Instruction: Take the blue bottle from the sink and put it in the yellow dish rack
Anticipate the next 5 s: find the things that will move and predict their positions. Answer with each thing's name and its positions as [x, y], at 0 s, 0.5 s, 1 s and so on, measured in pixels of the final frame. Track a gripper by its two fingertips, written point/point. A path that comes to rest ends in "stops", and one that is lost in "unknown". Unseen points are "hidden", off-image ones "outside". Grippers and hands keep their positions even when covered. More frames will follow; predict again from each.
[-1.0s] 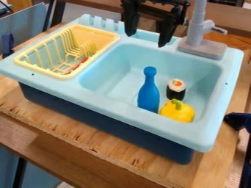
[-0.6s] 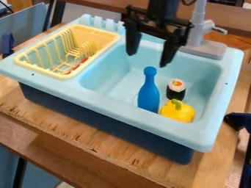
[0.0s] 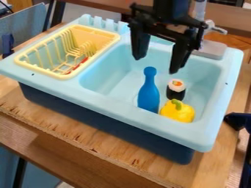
blue bottle: [149, 95] [149, 95] [148, 95] [142, 86] [110, 47] [59, 23] [49, 26] [50, 33] [47, 43] [45, 52] [43, 54]
black robot gripper: [138, 59]/[173, 73] [135, 72]/[166, 85] [136, 82]/[151, 88] [130, 69]/[144, 75] [95, 22]/[107, 25] [42, 0]/[54, 0] [29, 6]/[42, 5] [28, 14]/[42, 12] [27, 24]/[41, 23] [26, 35]/[39, 34] [25, 42]/[44, 40]

